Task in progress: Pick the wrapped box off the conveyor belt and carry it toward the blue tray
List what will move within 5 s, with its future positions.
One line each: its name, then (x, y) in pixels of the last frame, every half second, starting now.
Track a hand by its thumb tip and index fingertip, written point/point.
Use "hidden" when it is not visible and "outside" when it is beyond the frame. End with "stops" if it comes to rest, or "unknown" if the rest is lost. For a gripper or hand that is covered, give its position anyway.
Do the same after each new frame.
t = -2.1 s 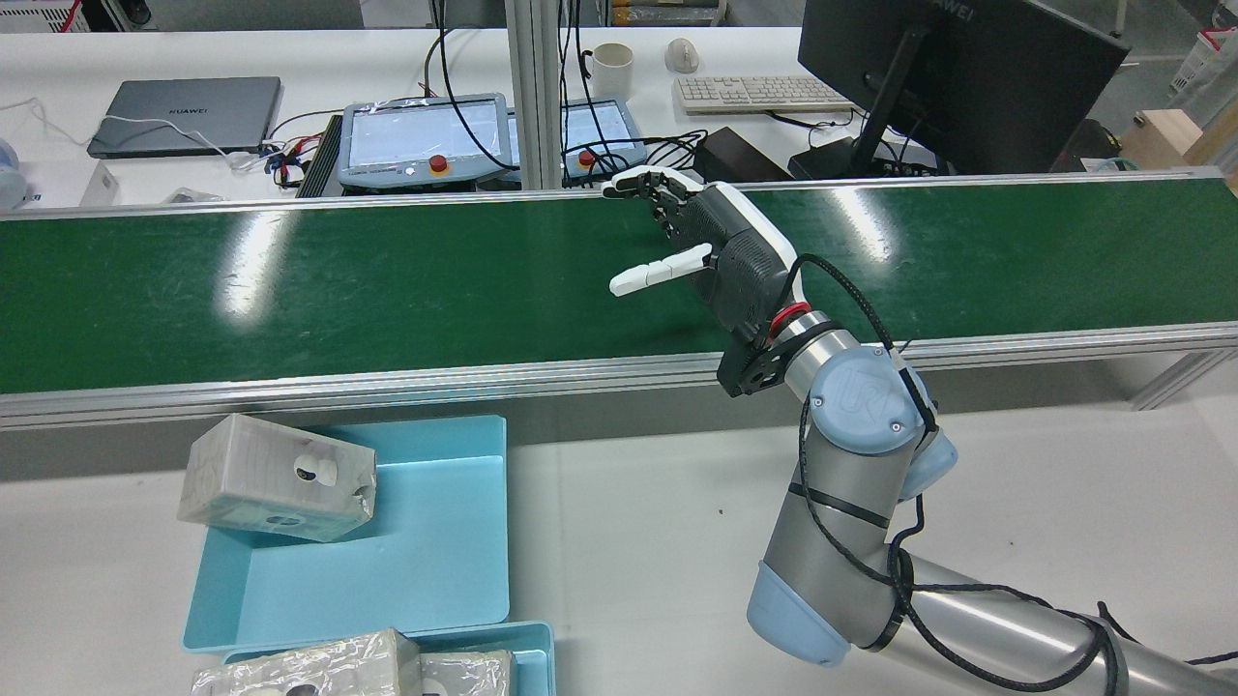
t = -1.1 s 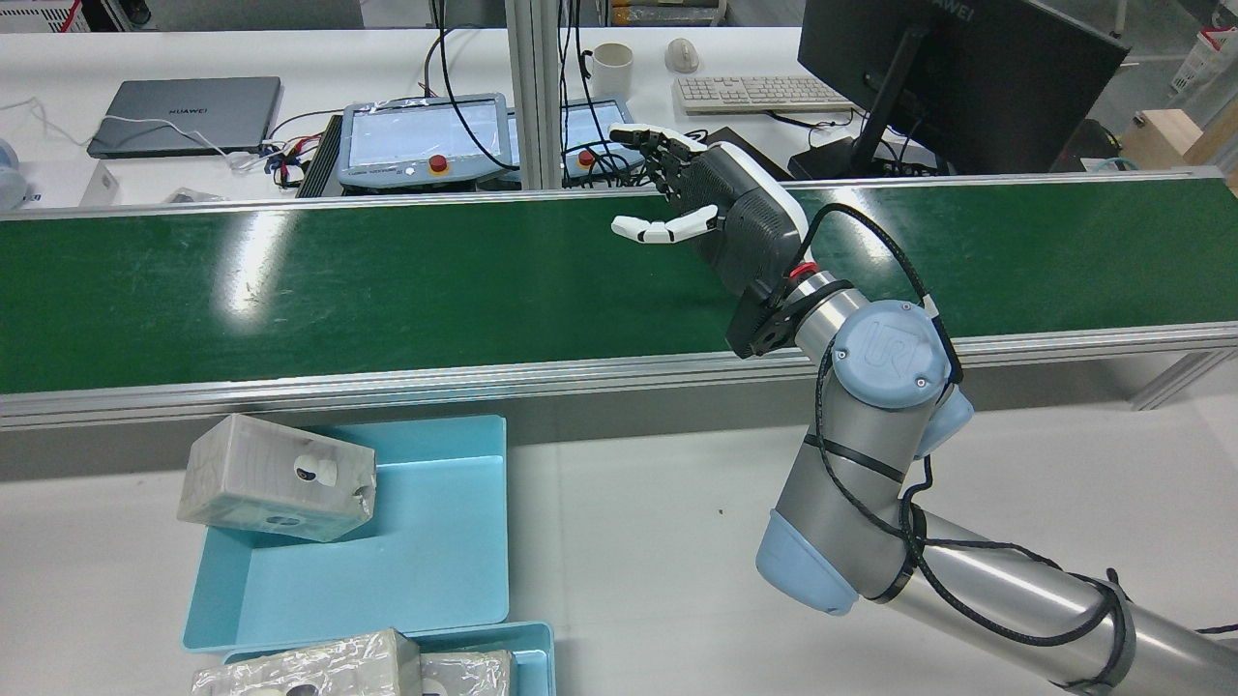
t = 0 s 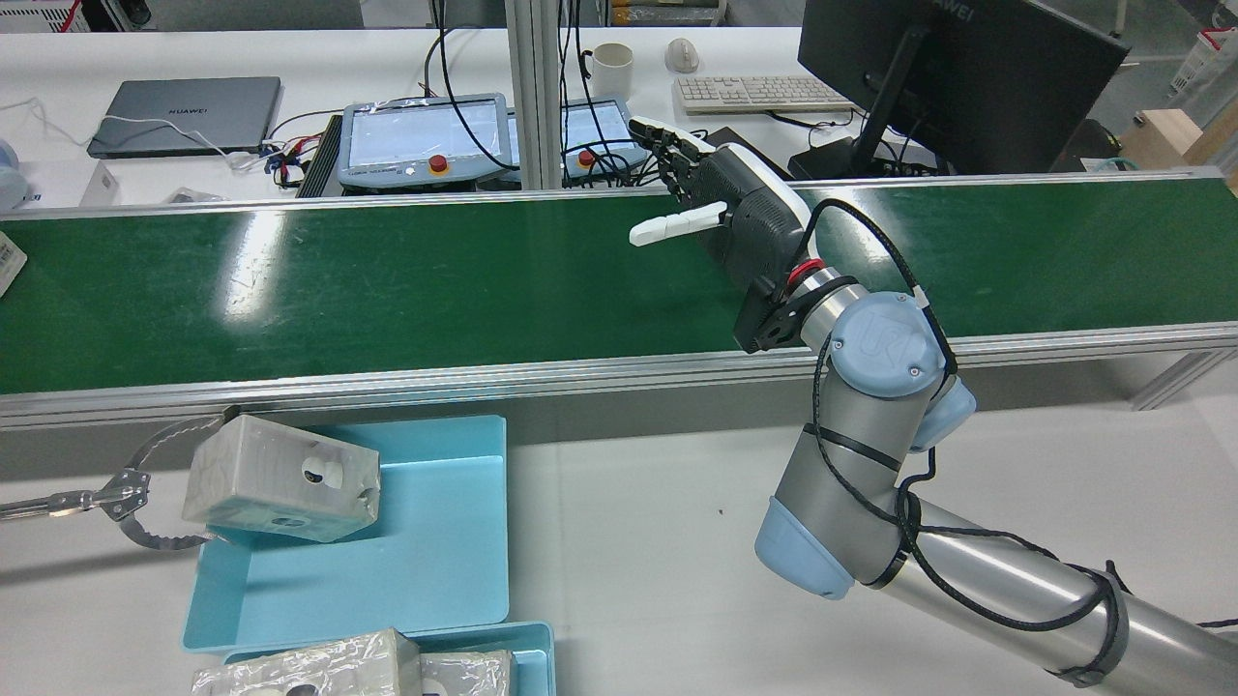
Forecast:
wrapped box: (2, 255) (13, 245) (35, 233) (70, 225) (121, 221) (169, 218) (195, 218) (245, 215) (324, 212) (380, 210) (434, 208)
wrapped box: (282, 478) (265, 484) (161, 515) (128, 574) (178, 665) (190, 673) (209, 674) (198, 681) (166, 690) hidden hidden
wrapped box: (313, 679) (313, 679) (313, 679) (316, 678) (321, 675) (339, 675) (340, 675) (334, 677) (300, 683) (192, 686) (110, 688)
wrapped box: (457, 681) (457, 681) (457, 681) (457, 681) (457, 681) (464, 681) (470, 681) (468, 681) (443, 683) (345, 687) (271, 690)
blue plastic tray: (395, 673) (395, 673) (395, 673) (395, 673) (395, 673) (395, 673) (395, 673) (395, 673) (376, 674) (279, 679) (205, 682)
five-fingered robot hand: (632, 236)/(631, 124) (635, 236)/(633, 124) (636, 236)/(634, 124) (637, 235)/(635, 123) (638, 234)/(636, 122) (638, 234)/(636, 122) (638, 234)/(636, 122) (639, 233)/(637, 121) (642, 233)/(640, 122) (649, 239)/(648, 131) (655, 243)/(655, 137)

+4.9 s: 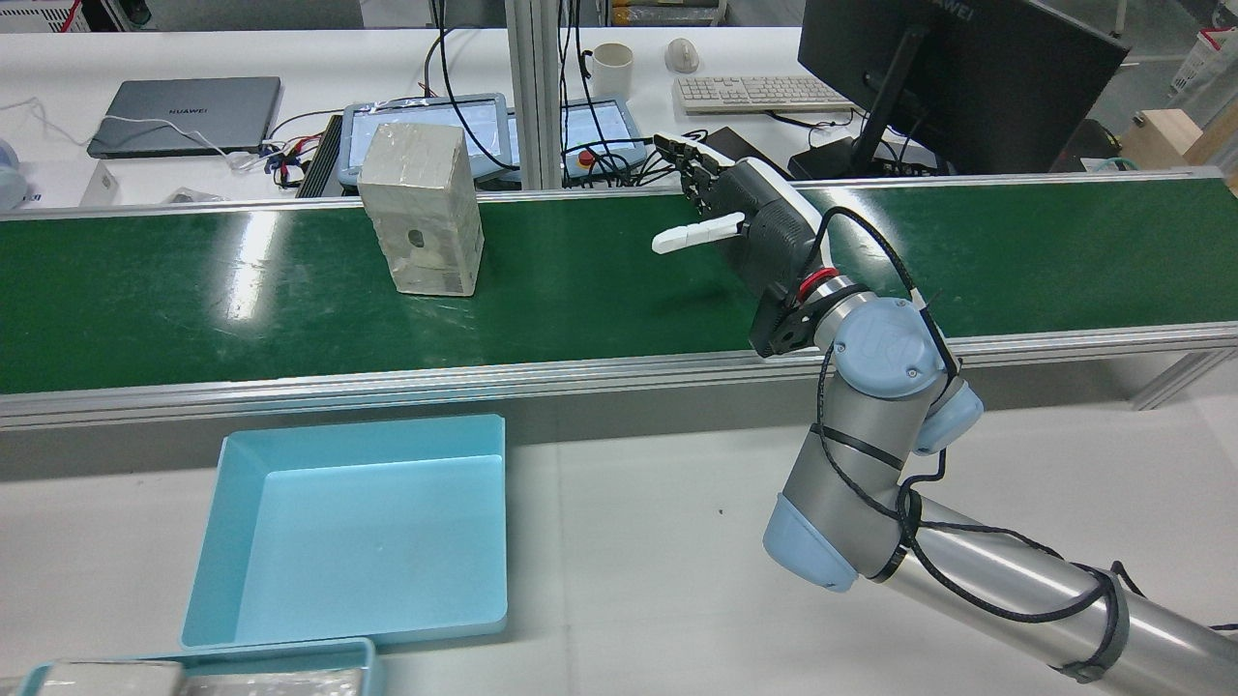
wrapped box: (422, 209) (473, 207) (504, 205) (557, 202) (612, 200) (652, 199) (660, 198) (667, 197) (606, 149) (465, 198) (405, 320)
five-fingered robot hand: (654, 244)/(654, 137) (658, 240)/(660, 135) (658, 240)/(660, 136) (665, 245)/(670, 141) (667, 247)/(673, 144) (668, 235)/(675, 146) (667, 211)/(676, 148) (665, 186)/(677, 151) (613, 126)/(631, 95) (463, 171)/(493, 128) (390, 299)/(411, 237)

